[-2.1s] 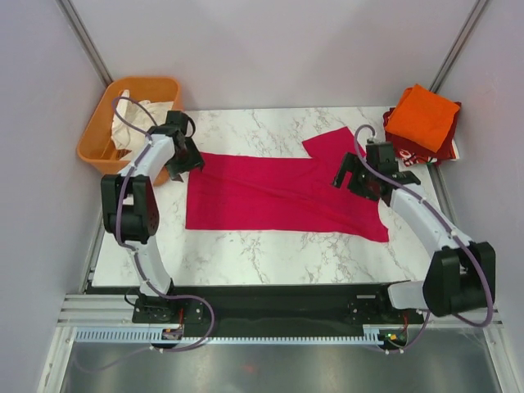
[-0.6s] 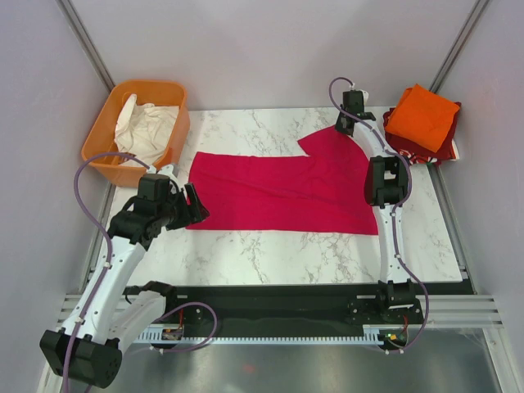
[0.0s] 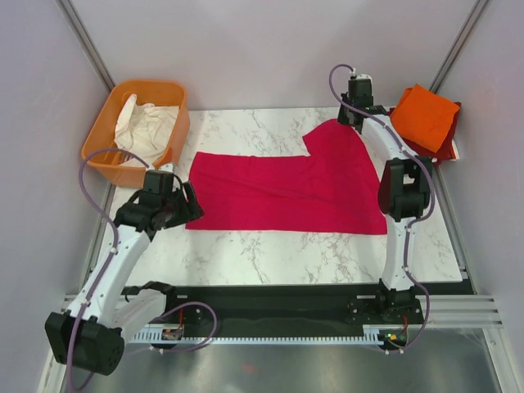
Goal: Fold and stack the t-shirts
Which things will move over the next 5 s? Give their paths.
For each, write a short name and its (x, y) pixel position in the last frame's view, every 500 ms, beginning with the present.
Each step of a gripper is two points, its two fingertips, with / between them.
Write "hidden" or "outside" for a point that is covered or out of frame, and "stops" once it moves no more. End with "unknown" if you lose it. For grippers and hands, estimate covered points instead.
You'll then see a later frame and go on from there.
crimson t-shirt: (293, 187) (292, 189) (290, 190) (290, 189) (290, 189) (290, 189) (289, 191) (288, 194) (289, 205) stops
robot's left gripper: (183, 218)/(202, 212) (200, 159)/(217, 154) (203, 153)/(219, 149) (198, 153)/(214, 150) (192, 153)/(207, 151) (202, 153)/(202, 153) (201, 156)/(201, 156) (192, 163)/(192, 163) (185, 191)/(185, 191) (184, 204)/(184, 204) (172, 210)/(198, 206)
robot's right gripper: (344, 119)/(344, 119) (347, 124)/(347, 124) (366, 127)/(366, 127) (377, 130)/(377, 130) (375, 130)/(375, 130) (374, 130)/(374, 130) (361, 128)/(361, 128) (361, 144)/(361, 144) (369, 171)/(369, 171) (382, 189)/(382, 189) (387, 198)/(387, 198)

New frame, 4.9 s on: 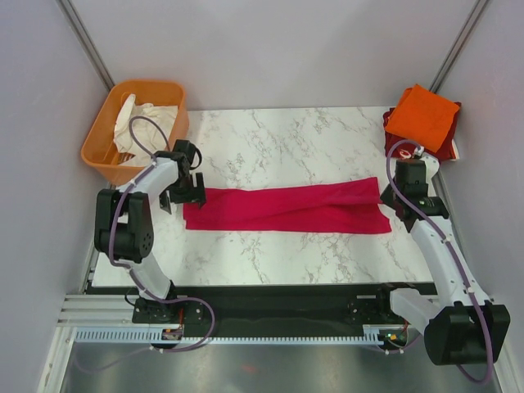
crimson t-shirt: (291, 208) (291, 208) (291, 208) (291, 208) (276, 196) (253, 179) (253, 179) (253, 179) (263, 181) (289, 189) (291, 190)
robot's left gripper: (172, 212)/(198, 208) (176, 206)/(201, 203) (182, 207)/(207, 206) (186, 213)/(212, 213) (185, 218)/(212, 216) (185, 216)/(212, 214) (182, 212)/(209, 210) (177, 210)/(204, 206) (177, 210)/(204, 205) (180, 212)/(206, 207) (207, 226)/(233, 226)
robot's right gripper: (389, 196)/(389, 196) (376, 200)/(392, 208) (375, 210)/(396, 227) (366, 223)/(382, 236) (353, 175)/(353, 175) (315, 136)/(335, 144) (260, 200)/(281, 205) (226, 219)/(244, 223) (241, 226)/(241, 226) (302, 231)/(310, 233) (305, 190)/(324, 193)

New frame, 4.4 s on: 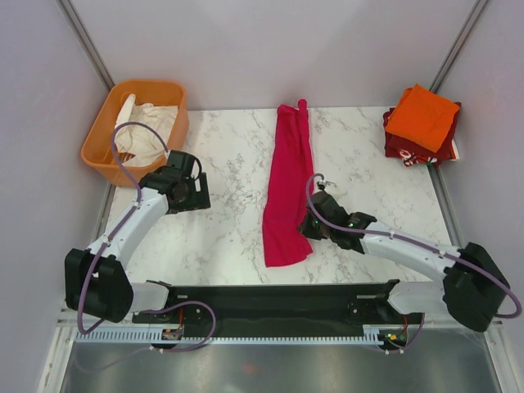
robot's left gripper: (178, 211)/(205, 206) (204, 225)/(230, 224) (222, 238)/(247, 239) (222, 245)/(247, 246) (233, 244)/(258, 246) (246, 244)/(267, 245) (267, 248)/(283, 250) (269, 252)/(279, 254) (276, 253)/(276, 253) stops
robot's right gripper: (299, 229)/(299, 229) (308, 206)/(329, 209) (278, 113)/(286, 114) (309, 119)/(316, 123) (310, 107)/(323, 115) (323, 166)/(337, 173) (322, 244)/(331, 248) (313, 251)/(325, 256) (314, 256)/(322, 259) (314, 261)/(314, 261) (317, 260)/(317, 260)

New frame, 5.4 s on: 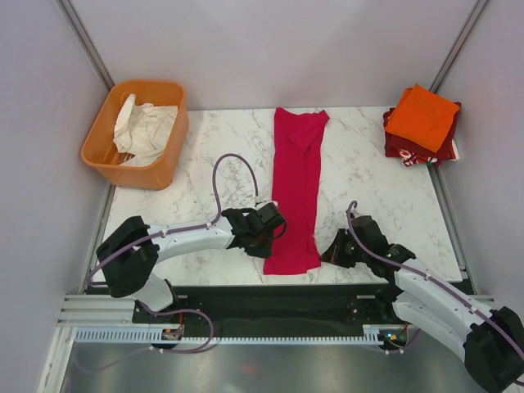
crimson t-shirt: (296, 190) (296, 191) (297, 192) (298, 196) (299, 202) (298, 183) (300, 174) stops
robot's left gripper: (266, 255)/(268, 256) (258, 259)/(268, 260) (271, 265)/(271, 265) (270, 262)/(271, 262) (266, 279)/(266, 279) (274, 239)/(274, 239) (277, 196)/(277, 196) (276, 180)/(276, 180) (267, 164)/(277, 161) (249, 176)/(262, 173) (266, 219)/(280, 219)
robot's right gripper: (320, 259)/(320, 259) (322, 262)/(322, 262) (323, 263)/(323, 263) (328, 262)/(328, 262) (331, 275)/(331, 275) (330, 230)/(330, 230) (331, 191)/(331, 191) (330, 177)/(330, 177) (321, 157)/(337, 161) (328, 169)/(347, 175) (319, 216)/(336, 223)

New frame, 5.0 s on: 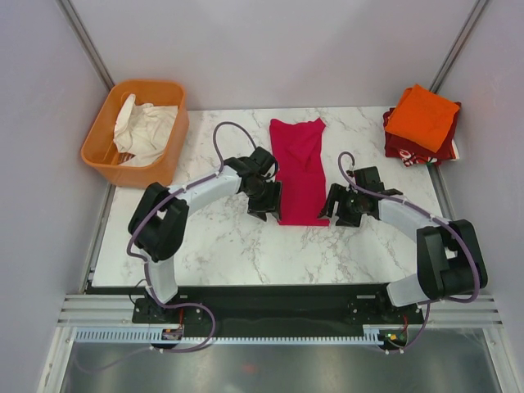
crimson t-shirt: (299, 172) (299, 172) (299, 172) (299, 172) (299, 172) (299, 174) (298, 189) (300, 188) (296, 186) (295, 184) (298, 179)
robot's left gripper: (267, 219)/(281, 219) (268, 228)/(281, 228) (273, 219)/(287, 218) (276, 205)/(291, 204) (275, 217)/(286, 216) (283, 217)/(283, 217) (284, 232)/(284, 232) (286, 213)/(286, 213) (278, 188)/(278, 188) (274, 168)/(275, 167) (255, 158)/(266, 150)
robot's right gripper: (319, 217)/(335, 223) (316, 216)/(332, 222) (315, 216)/(331, 222) (315, 216)/(330, 222) (316, 217)/(329, 222) (322, 226)/(322, 226) (330, 226)/(330, 226) (334, 205)/(334, 205) (325, 176)/(325, 176) (318, 156)/(318, 156) (318, 138)/(339, 147)

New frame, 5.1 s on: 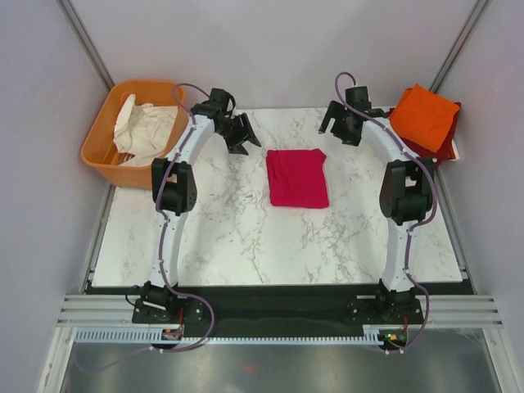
crimson t-shirt: (298, 179) (298, 179) (291, 173) (282, 167) (282, 166) (282, 165) (277, 167) (293, 160) (319, 146) (349, 118) (353, 87)
robot's left gripper: (250, 153)/(262, 146) (276, 144)/(287, 141) (269, 158)/(279, 155) (259, 149)/(275, 139) (238, 153)/(257, 145) (214, 215)/(236, 211) (208, 225)/(231, 221) (203, 221)/(227, 218) stops
robot's right gripper: (321, 132)/(343, 141) (307, 136)/(321, 141) (308, 170)/(322, 175) (306, 172)/(324, 179) (298, 163)/(313, 170) (298, 151)/(307, 156) (296, 154)/(296, 154) (303, 139)/(303, 139) (322, 129)/(322, 129) (352, 92)/(352, 92) (379, 61)/(379, 61)

